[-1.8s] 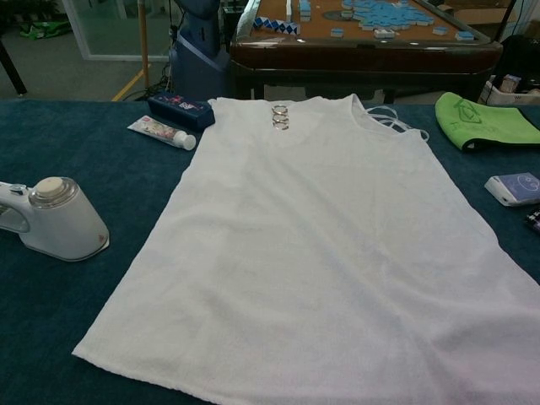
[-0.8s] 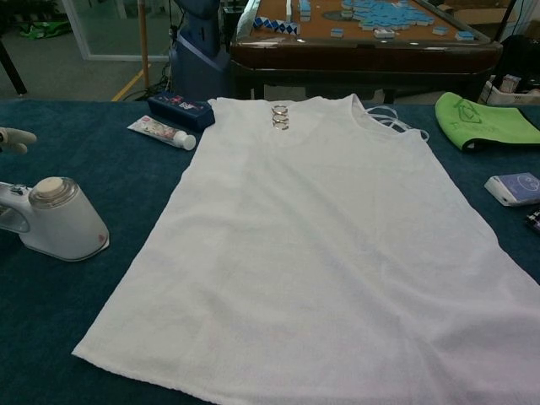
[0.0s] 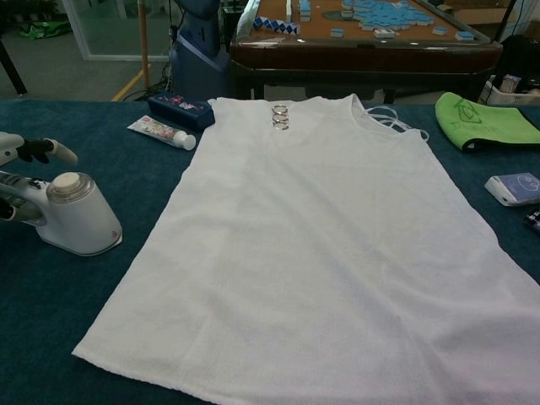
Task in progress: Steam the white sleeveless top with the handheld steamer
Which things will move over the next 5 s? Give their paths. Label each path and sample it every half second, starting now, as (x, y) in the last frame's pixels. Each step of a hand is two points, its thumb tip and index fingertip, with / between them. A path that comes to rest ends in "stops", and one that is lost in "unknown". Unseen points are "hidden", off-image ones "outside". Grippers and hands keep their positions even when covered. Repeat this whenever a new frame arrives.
white handheld steamer: (59, 212) (73, 206) (81, 202) (85, 198) (81, 196) (79, 186) (85, 165) (157, 164) (220, 199) (231, 207) (259, 211)
left robot hand: (40, 214)/(77, 162) (56, 207)/(84, 174) (67, 204)/(83, 178) (70, 202)/(77, 178) (63, 200)/(63, 175) (62, 192)/(59, 165) (67, 173)/(64, 147) (142, 167)/(141, 139) (208, 196)/(205, 166) (220, 203)/(216, 174) (248, 210)/(244, 181)
right robot hand: outside outside outside outside outside outside outside (526, 210)/(446, 172) (469, 281)/(395, 242) (447, 315)/(380, 276) (443, 346)/(377, 299)

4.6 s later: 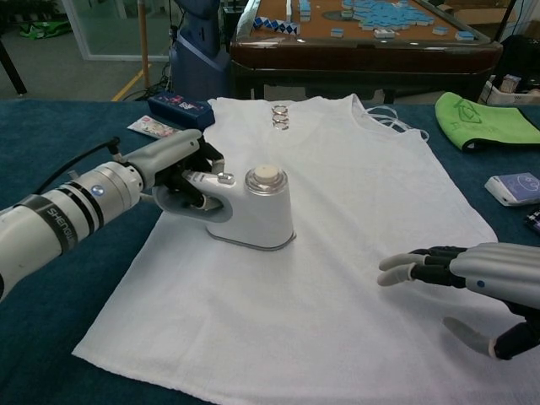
white handheld steamer: (232, 208) (266, 212) (260, 213) (210, 212) (233, 249) (216, 216) (196, 203) (211, 238) (216, 229) (194, 193) (157, 163)
left robot hand: (221, 204)/(217, 175) (255, 211)/(251, 182) (249, 208)/(246, 181) (198, 206)/(199, 179) (215, 241)/(220, 212) (202, 211)/(204, 182) (184, 199)/(185, 172) (195, 230)/(200, 202) (201, 223)/(204, 195) (181, 190)/(182, 164) (145, 164)/(143, 137)
right robot hand: (444, 321)/(378, 282) (443, 353)/(376, 303) (445, 354)/(378, 302) (453, 356)/(382, 305) (462, 359)/(390, 309) (462, 354)/(391, 304) (459, 356)/(388, 306) (463, 359)/(391, 309) (467, 357)/(395, 307) (466, 353)/(395, 303) (470, 327)/(398, 271)

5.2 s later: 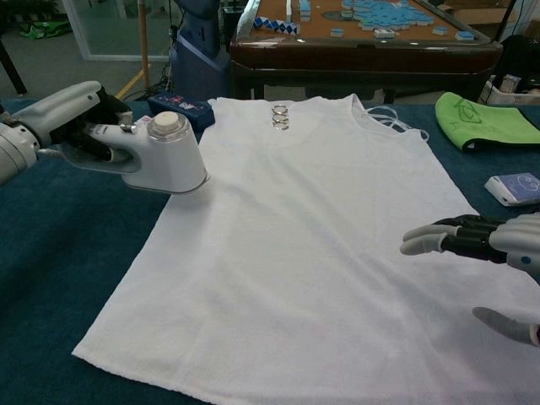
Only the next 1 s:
white handheld steamer: (142, 153) (73, 159) (63, 177)
left robot hand: (131, 156)/(127, 128) (60, 162)/(53, 135) (49, 184)/(62, 131)
right robot hand: (473, 311)/(401, 250) (538, 139)/(479, 77) (538, 148)/(494, 82)

